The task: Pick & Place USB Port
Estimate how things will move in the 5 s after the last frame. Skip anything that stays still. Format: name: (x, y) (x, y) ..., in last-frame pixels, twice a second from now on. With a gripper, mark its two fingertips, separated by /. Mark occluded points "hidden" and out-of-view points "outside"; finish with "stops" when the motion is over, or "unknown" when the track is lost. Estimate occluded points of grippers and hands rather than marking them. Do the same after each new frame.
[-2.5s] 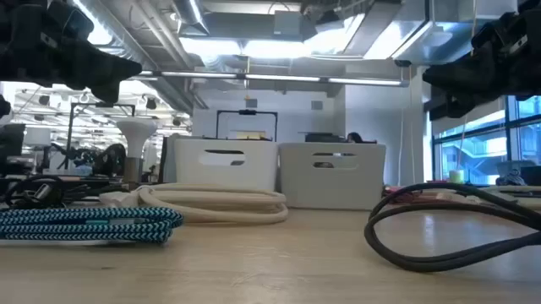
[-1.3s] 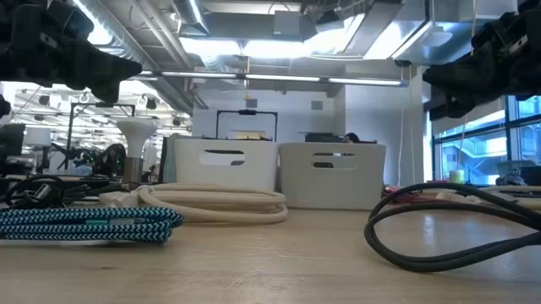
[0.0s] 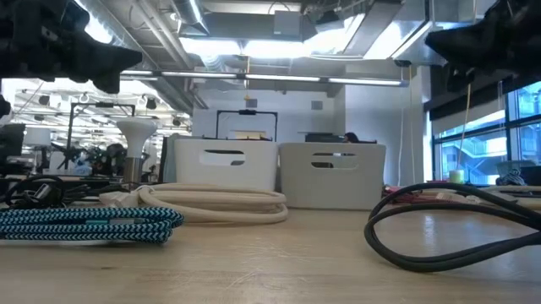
thin beige coiled cable: (434, 194) (434, 194) (434, 194) (434, 194) (434, 194) (434, 189) (433, 182) (433, 175) (396, 128) (315, 49) (281, 71)
robot's left gripper: (141, 58)/(141, 58) (141, 42)/(141, 42) (141, 46)/(141, 46) (141, 46)/(141, 46) (141, 49)/(141, 48) (141, 49)/(141, 48) (141, 51)/(141, 50) (141, 59)/(141, 59) (145, 60)/(145, 60) (145, 56)/(145, 56) (145, 55)/(145, 55)
robot's right gripper: (427, 37)/(425, 40) (410, 79)/(412, 80) (423, 129)/(424, 128) (433, 162)/(433, 161) (431, 177)/(430, 175) (425, 192)/(426, 190) (431, 203)/(431, 202) (434, 180)/(434, 180) (384, 124)/(385, 125) (310, 39)/(310, 40) (274, 57)/(274, 58)

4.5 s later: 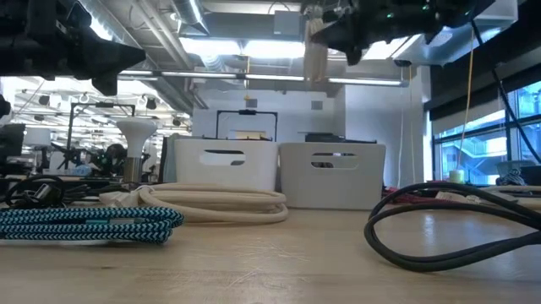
thin beige coiled cable: (315, 49) (281, 71) (266, 103) (260, 125) (257, 136) (253, 136) (247, 132) (245, 148) hidden hidden hidden
robot's right gripper: (310, 39)/(310, 40) (274, 57)/(274, 58) (260, 89)/(260, 90) (254, 115)/(254, 116) (252, 132)/(253, 132) (239, 110)/(239, 111) (237, 113)/(237, 113) (236, 138)/(236, 138) (235, 135)/(238, 143) (239, 133)/(242, 140) (265, 162)/(272, 165)

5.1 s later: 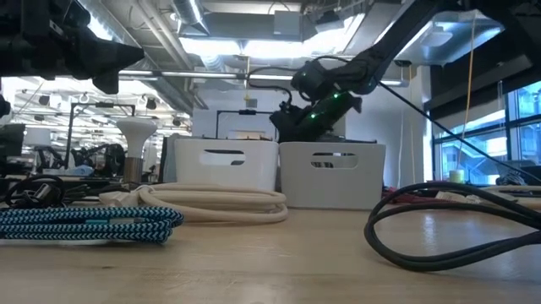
thick beige coiled cable: (200, 203) (200, 203) (200, 203) (200, 203) (200, 203) (200, 203) (210, 204) (228, 205) (227, 158) (269, 60) (281, 40)
robot's left gripper: (143, 55)/(143, 55) (143, 56)/(143, 56) (142, 55)/(142, 55) (142, 55)/(142, 55) (143, 54)/(142, 54) (143, 55)/(142, 55) (143, 55)/(142, 55) (142, 55)/(142, 55) (142, 55)/(142, 55) (142, 45)/(142, 45) (138, 24)/(137, 24)
robot's right gripper: (271, 163)/(277, 165) (301, 133)/(308, 133) (294, 120)/(300, 122) (250, 34)/(247, 45) (276, 124)/(271, 134) (248, 173)/(244, 179) (244, 197)/(240, 200) (249, 203)/(247, 204) (244, 152)/(243, 152) (269, 42)/(269, 42) (289, 36)/(289, 36)

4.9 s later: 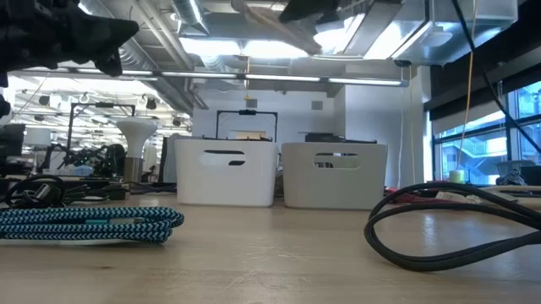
thick beige coiled cable: (278, 27) (294, 89) (292, 130) (292, 140) hidden hidden hidden hidden hidden hidden hidden
robot's left gripper: (138, 27)/(137, 27) (140, 27)/(140, 26) (143, 30)/(143, 30) (144, 31)/(144, 31) (144, 33)/(144, 33) (144, 40)/(144, 40) (149, 59)/(149, 59) (153, 96)/(153, 94) (163, 127)/(169, 128) (153, 168)/(159, 172) (141, 194)/(145, 198)
robot's right gripper: (282, 24)/(282, 24) (289, 78)/(289, 79) (292, 125)/(292, 126) (287, 136)/(287, 136) (289, 150)/(289, 150) (287, 132)/(290, 135) (325, 60)/(324, 68) (374, 68)/(371, 75) (362, 69)/(360, 75) stops

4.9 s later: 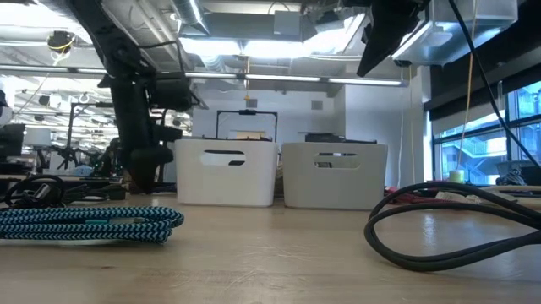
dark purple cable: (156, 187) (156, 183) (191, 121) (245, 69) (249, 88) (245, 113) (216, 152) (215, 159) hidden hidden hidden
robot's left gripper: (142, 191)/(147, 196) (149, 184)/(149, 184) (184, 123)/(184, 123) (243, 74)/(243, 74) (264, 90)/(264, 91) (227, 115)/(227, 116) (209, 136)/(209, 136) (213, 155)/(209, 156) (221, 146)/(208, 150) (176, 94)/(172, 93) (146, 115)/(147, 114)
robot's right gripper: (362, 69)/(359, 75) (361, 69)/(359, 75) (361, 69)/(359, 75) (372, 80)/(370, 82) (385, 82)/(384, 81) (371, 68)/(369, 70) (359, 62)/(357, 64) (359, 63)/(357, 65) (359, 63)/(358, 65) (374, 71)/(373, 73) (384, 92)/(386, 91)

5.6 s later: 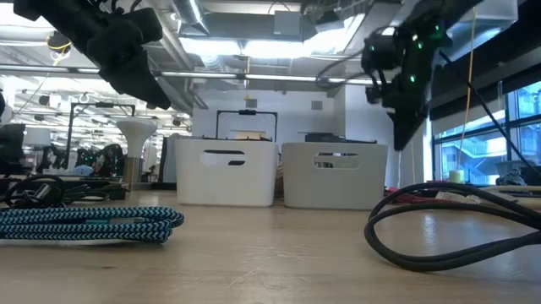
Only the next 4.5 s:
black bundled cable: (396, 193) (396, 193) (396, 193) (396, 193) (392, 161) (366, 114) (340, 115) (337, 154) (338, 166) (333, 171)
robot's right gripper: (396, 151)/(398, 151) (385, 174)/(387, 174) (384, 191)/(387, 190) (387, 199)/(388, 198) (398, 170)/(398, 170) (359, 99)/(359, 100) (330, 119)/(330, 120) (326, 163)/(327, 163) (329, 185)/(330, 185) (318, 175)/(323, 176)

